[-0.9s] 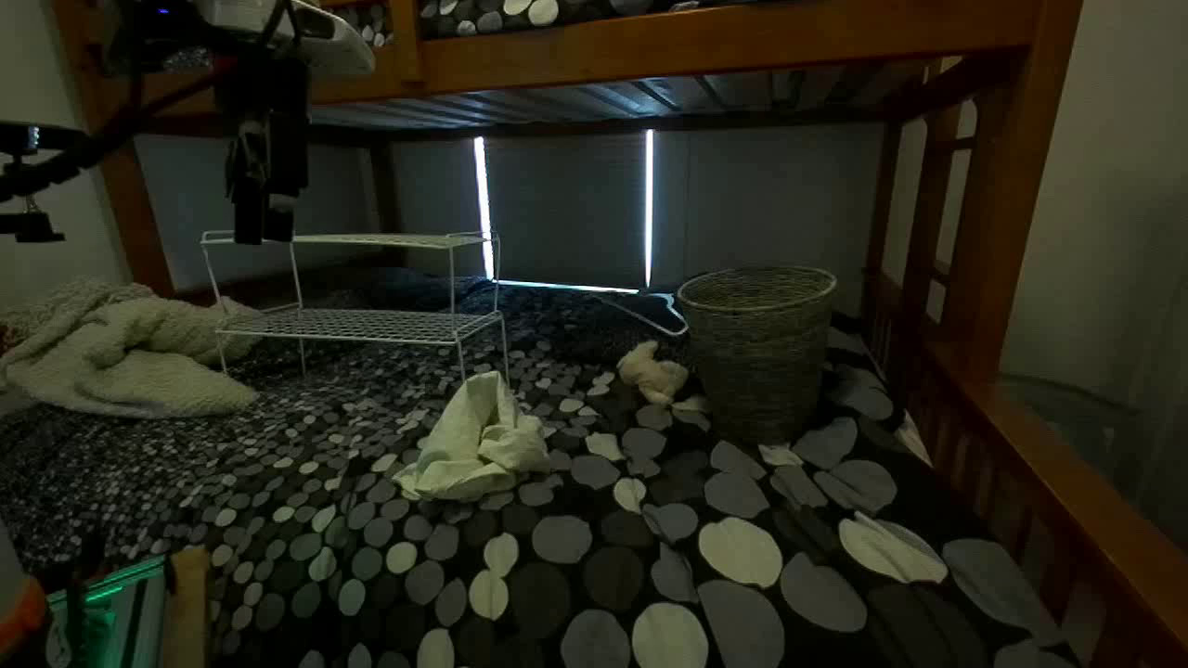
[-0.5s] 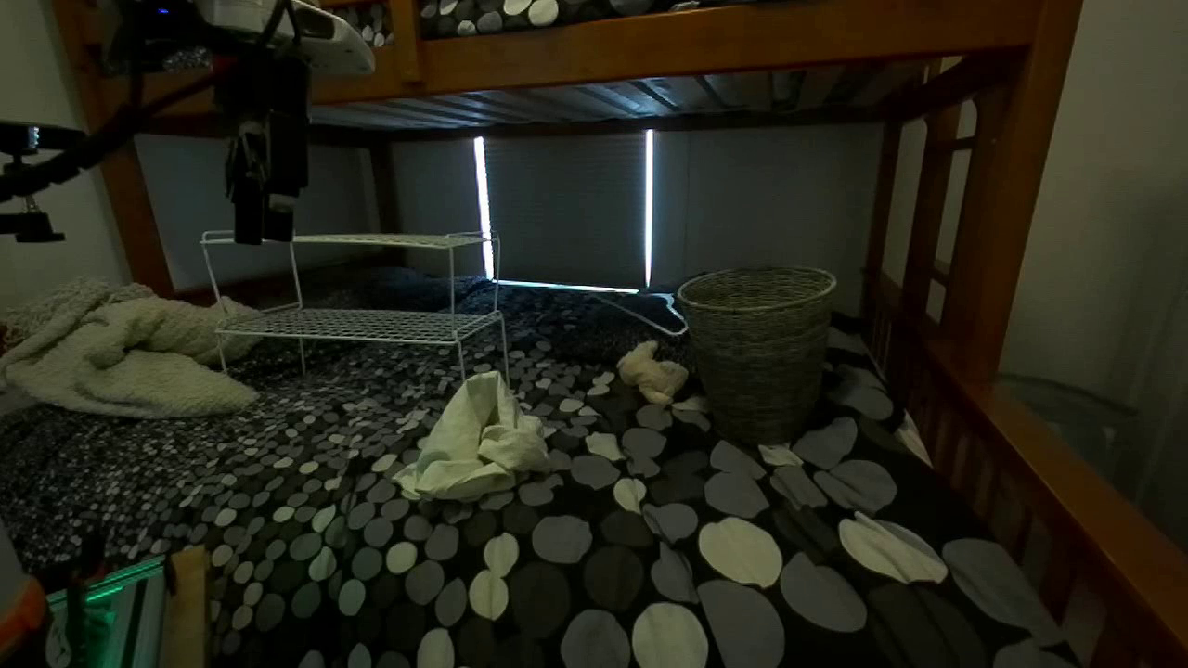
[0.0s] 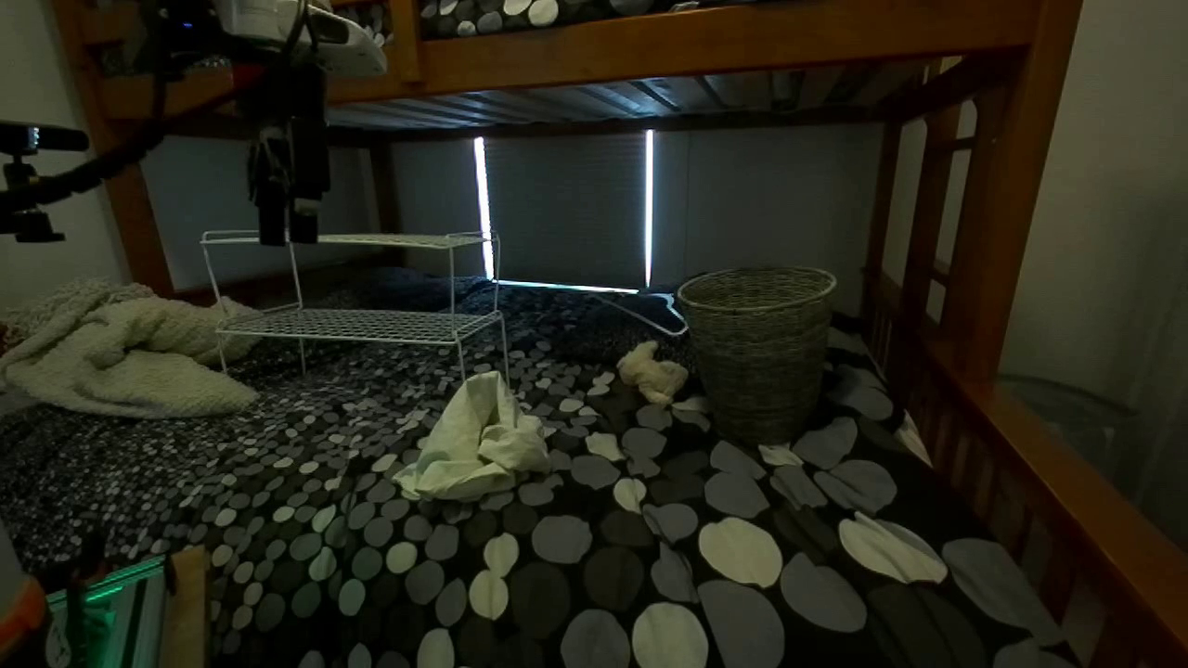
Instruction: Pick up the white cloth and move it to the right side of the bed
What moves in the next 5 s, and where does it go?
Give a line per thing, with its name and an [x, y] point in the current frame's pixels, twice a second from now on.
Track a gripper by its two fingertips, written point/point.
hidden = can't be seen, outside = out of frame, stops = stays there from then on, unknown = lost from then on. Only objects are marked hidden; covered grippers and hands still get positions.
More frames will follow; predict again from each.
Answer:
white cloth: [475, 445] [475, 445] [475, 445] [475, 445] [475, 445] [475, 445] [475, 447] [473, 449] [485, 440] [497, 429] [509, 419]
gripper: [308, 243]/[278, 246] [362, 303]/[340, 291] [432, 361]/[419, 334] [470, 418]/[461, 383] [485, 441]/[476, 403] [494, 442]/[489, 403] [508, 462]/[508, 420] [517, 473]/[518, 438] [522, 464]/[522, 453] [548, 434]/[547, 432] [586, 347]/[585, 345]

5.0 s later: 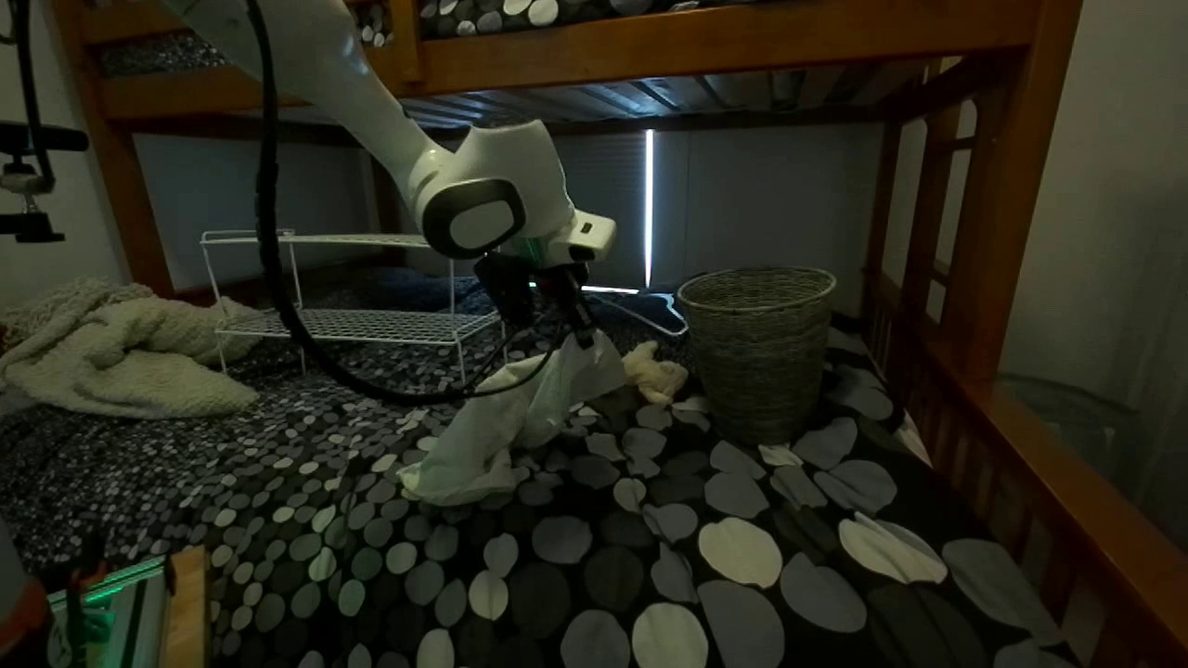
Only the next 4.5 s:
white cloth: [509, 419] [538, 410] [538, 410] [642, 397] [697, 394] [700, 438] [709, 478] [720, 500] stops
gripper: [586, 347]/[585, 345] [599, 287]/[598, 285] [608, 281]/[606, 280] [717, 254]/[715, 254] [745, 232]/[743, 232] [760, 296]/[759, 297] [807, 372]/[804, 372] [796, 395]/[770, 392] [689, 356]/[656, 341] [630, 375]/[604, 348]

